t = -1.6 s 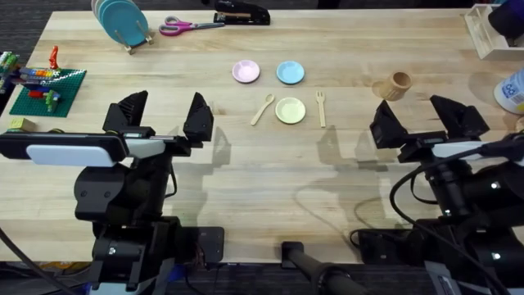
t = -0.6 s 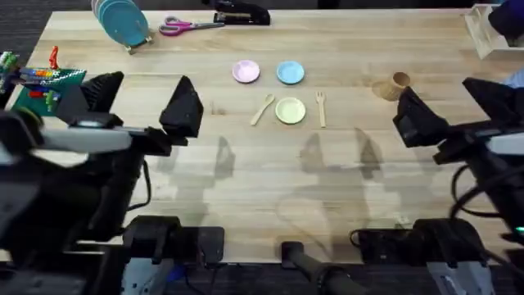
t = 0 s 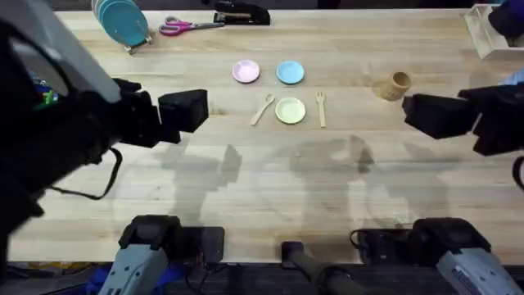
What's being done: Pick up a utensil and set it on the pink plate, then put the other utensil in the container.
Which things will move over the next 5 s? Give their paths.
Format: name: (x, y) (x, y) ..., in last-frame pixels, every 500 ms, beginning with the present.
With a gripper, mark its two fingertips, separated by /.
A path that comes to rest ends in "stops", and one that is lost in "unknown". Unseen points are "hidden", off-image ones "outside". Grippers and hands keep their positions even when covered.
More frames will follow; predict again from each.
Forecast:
robot's left gripper: (140, 85)/(194, 91) (153, 87)/(202, 96) (183, 81)/(227, 93) (259, 69)/(302, 77) (294, 88)/(334, 91) (306, 100)/(344, 104) (317, 99)/(354, 106) (312, 101)/(347, 109) (315, 99)/(350, 106) (312, 97)/(347, 102) (310, 101)/(341, 105)
robot's right gripper: (410, 96)/(462, 91) (389, 102)/(433, 92) (389, 99)/(432, 88) stops

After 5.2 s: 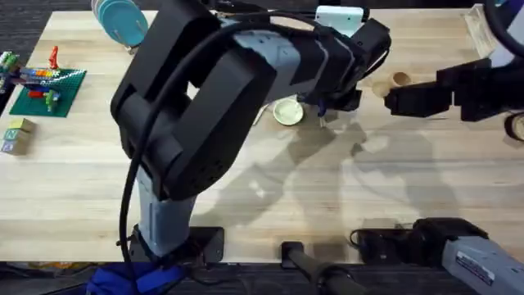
wooden fork: (321, 109) (321, 109) (319, 100) (313, 87) (277, 61) (250, 51) (239, 58) (242, 69) stops
robot's left gripper: (315, 102)/(336, 104) (322, 104)/(325, 104) (324, 104)/(324, 104) (315, 81)/(315, 81) (284, 51)/(284, 51) (244, 37)/(244, 37) (243, 56)/(244, 56) (245, 65)/(245, 65) (235, 64)/(255, 65) (222, 44)/(258, 45) (200, 54)/(243, 55)

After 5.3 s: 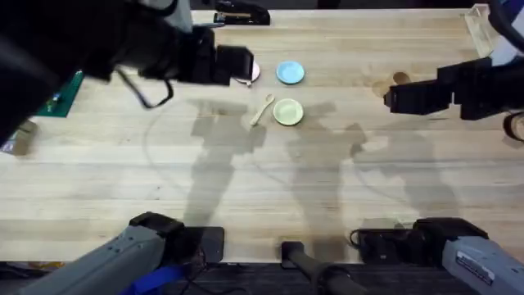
robot's left gripper: (189, 69)/(236, 71) (190, 97)/(237, 104) (188, 100)/(234, 108) (177, 108)/(225, 116) (176, 107)/(224, 115) (179, 94)/(226, 106) (175, 86)/(224, 102) (177, 85)/(226, 101) stops
robot's right gripper: (388, 96)/(432, 87) (397, 89)/(445, 86) (381, 87)/(430, 79) (304, 76)/(348, 66) (254, 82)/(297, 82) (244, 84)/(284, 91) (241, 95)/(277, 105) (239, 92)/(274, 107) (241, 95)/(273, 110) (241, 96)/(271, 112) (246, 101)/(269, 113)

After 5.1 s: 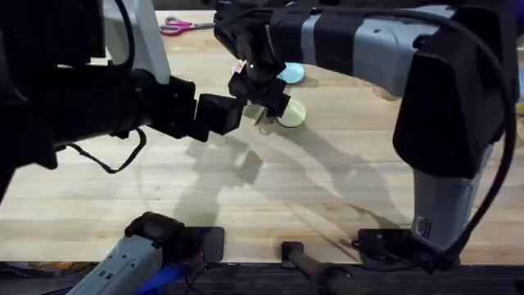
wooden spoon: (263, 109) (263, 109) (263, 109) (262, 109) (263, 105) (269, 90) (280, 72) (313, 44) (346, 16) (392, 1) (434, 4)
robot's left gripper: (181, 86)/(229, 103) (181, 86)/(229, 103) (181, 86)/(229, 103) (181, 86)/(229, 103) (181, 86)/(229, 103) (181, 86)/(229, 103) (181, 86)/(229, 103) (181, 85)/(229, 103) (197, 64)/(241, 93) (232, 47)/(267, 86) (254, 45)/(280, 84)
robot's right gripper: (248, 102)/(268, 112) (253, 104)/(265, 110) (258, 102)/(268, 106) (261, 103)/(267, 106) (265, 104)/(265, 104) (267, 93)/(267, 93) (282, 64)/(282, 64) (301, 46)/(302, 46) outside outside outside

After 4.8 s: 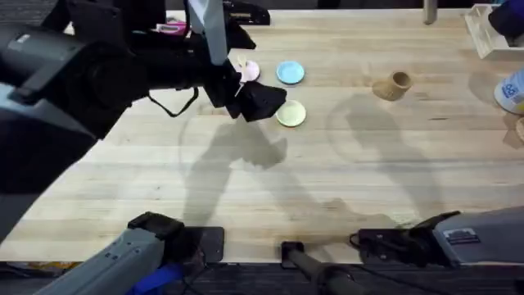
wooden spoon: (431, 3) (439, 5) (452, 2) hidden hidden hidden hidden (451, 7) (442, 19) (432, 30) (419, 42)
robot's right gripper: outside outside outside outside outside outside outside outside (449, 16)/(449, 15) (436, 29)/(436, 28) (422, 40)/(422, 40)

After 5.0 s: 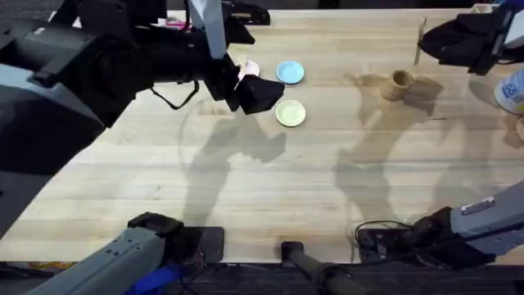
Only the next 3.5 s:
wooden spoon: (420, 41) (412, 50) (400, 63) (394, 70) stops
robot's right gripper: (423, 39)/(423, 39) (415, 48)/(415, 48) (401, 62)/(401, 62) (396, 67)/(396, 67) (392, 81)/(400, 53) (391, 81)/(399, 50) (413, 51)/(425, 13) (414, 38)/(429, 16)

